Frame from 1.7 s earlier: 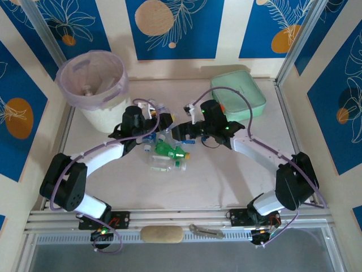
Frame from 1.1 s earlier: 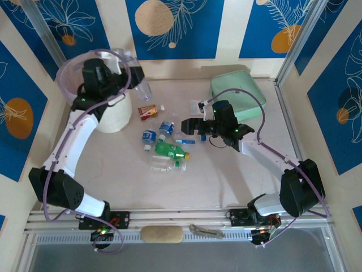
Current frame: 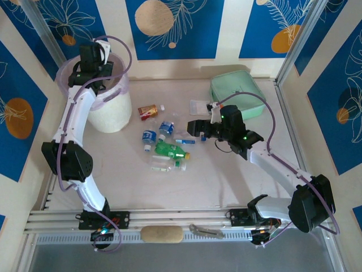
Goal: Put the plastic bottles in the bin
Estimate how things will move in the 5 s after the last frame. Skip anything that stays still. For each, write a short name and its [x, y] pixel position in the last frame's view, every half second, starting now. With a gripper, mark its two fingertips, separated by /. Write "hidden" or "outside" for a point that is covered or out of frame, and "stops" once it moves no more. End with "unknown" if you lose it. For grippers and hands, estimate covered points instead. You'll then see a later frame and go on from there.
bottle with red and gold label: [150, 112] [150, 112] [150, 112] [150, 112] [150, 112] [150, 112] [150, 112] [150, 112] [150, 113] [150, 112] [149, 87]
robot's left gripper: [93, 62]/[106, 65] [88, 63]/[111, 69] [86, 57]/[111, 60] [119, 59]/[137, 60] [151, 74]/[166, 81] [153, 98]/[167, 106] [149, 104]/[162, 113] [146, 106]/[159, 114] [147, 109]/[158, 116] [149, 109]/[156, 114] [148, 83]/[156, 89]

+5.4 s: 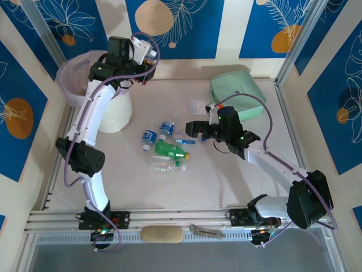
bottle with red and gold label: [147, 67] [103, 52] [103, 61] [102, 70] [101, 79] hidden [101, 79] stops
robot's left gripper: [141, 64]/[152, 69] [96, 51]/[110, 54] [73, 64]/[87, 62] [80, 74]/[98, 70] [81, 66]/[101, 61] [129, 91]/[148, 90] [141, 128]/[157, 123] [139, 136]/[155, 130] [138, 134]/[153, 128] stops
robot's right gripper: [187, 126]/[203, 125] [186, 126]/[202, 126] [186, 128]/[202, 128] [188, 128]/[204, 128] [188, 128]/[204, 128] [185, 130]/[202, 128] [173, 142]/[187, 136] [173, 156]/[185, 145] [176, 162]/[185, 151] [174, 161]/[181, 153] [172, 159]/[178, 151]

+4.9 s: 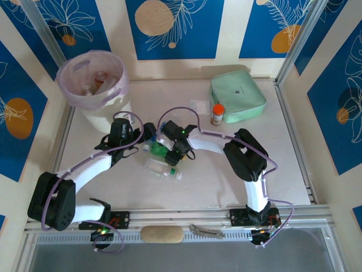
green bottle with yellow cap: [166, 151] [176, 127] [176, 120] [174, 120] [173, 120] [166, 106] [146, 82] [120, 76] [94, 69] [93, 78] [87, 86]
robot's left gripper: [139, 135]/[153, 128] [143, 127]/[155, 118] [159, 118]/[169, 110] [167, 118]/[176, 111] [170, 116]/[175, 113] [162, 111]/[168, 108] [138, 57]/[147, 57] [90, 46]/[103, 45] [83, 56]/[96, 58] [82, 64]/[106, 68] [84, 56]/[108, 55]
robot's right gripper: [173, 160]/[179, 152] [176, 137]/[184, 133] [173, 131]/[181, 129] [170, 132]/[178, 129] [170, 133]/[177, 131] [178, 129]/[188, 126] [186, 127]/[199, 126] [189, 125]/[203, 124] [189, 125]/[203, 124] [190, 125]/[205, 124] [187, 129]/[201, 128]

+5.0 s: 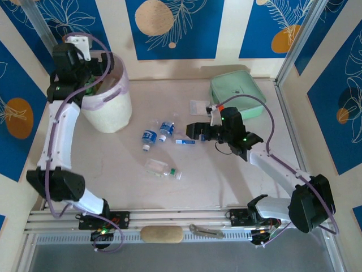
clear bottle with green neck label: [162, 169] [162, 169] [162, 169] [163, 168] [163, 167] [173, 148] [183, 131] [185, 128] [183, 129] [180, 128] [164, 112]
robot's left gripper: [83, 56]/[108, 55] [121, 97]/[139, 94] [131, 115]/[145, 109] [132, 115]/[146, 108] [132, 118]/[145, 111] [134, 118]/[146, 109] [155, 121]/[165, 114] [173, 119]/[183, 114] [179, 120]/[186, 116] [180, 119]/[185, 117] [163, 110]/[169, 108]
robot's right gripper: [187, 129]/[202, 128] [168, 144]/[182, 137] [158, 168]/[171, 155] [157, 174]/[167, 160] [159, 173]/[164, 164] [163, 155]/[170, 148] [177, 128]/[186, 125] [176, 128]/[185, 125] [174, 130]/[183, 126] [172, 132]/[186, 126] [182, 130]/[197, 124]

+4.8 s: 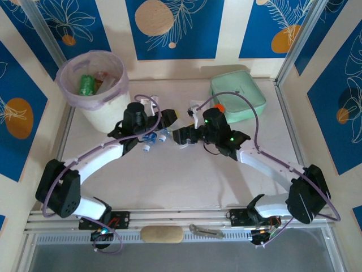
clear bottle with green neck label: [175, 126] [147, 90] [109, 59] [93, 61] [93, 74] [96, 78] hidden [96, 78] stops
robot's left gripper: [171, 117]/[177, 114] [140, 79]/[149, 78] [94, 46]/[106, 44] [84, 54]/[97, 53] [87, 59]/[101, 62] [86, 58]/[110, 64] [103, 60]/[127, 63] [139, 106]/[159, 109] [144, 125]/[160, 125] [144, 126]/[159, 126] [145, 129]/[159, 129]
robot's right gripper: [175, 132]/[190, 125] [186, 127]/[202, 124] [186, 128]/[203, 125] [187, 127]/[204, 124] [187, 128]/[204, 125] [189, 127]/[206, 124] [189, 126]/[206, 123] [187, 128]/[204, 126] stops

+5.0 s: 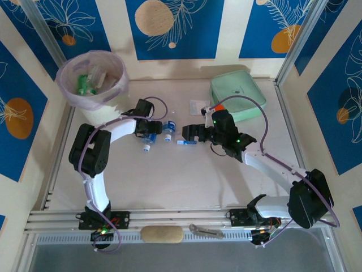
blue-label water bottle: [150, 135] [149, 134] [147, 125] [133, 105] [101, 80] [86, 67] [88, 81] [80, 87] stops
robot's left gripper: [145, 129]/[159, 129] [147, 129]/[157, 129] [145, 120]/[155, 120] [136, 98]/[148, 98] [89, 64]/[103, 63] [72, 54]/[86, 52] [75, 64]/[93, 63] [71, 61]/[94, 58] [86, 59]/[109, 55] [135, 89]/[155, 90] [152, 124]/[171, 124]
robot's right gripper: [185, 129]/[201, 127] [185, 129]/[202, 127] [185, 129]/[201, 127] [184, 129]/[201, 127] [184, 129]/[201, 127] [184, 129]/[201, 127] [184, 129]/[201, 127] [184, 129]/[201, 127] [184, 130]/[201, 128] [187, 127]/[205, 127] [197, 124]/[214, 127]

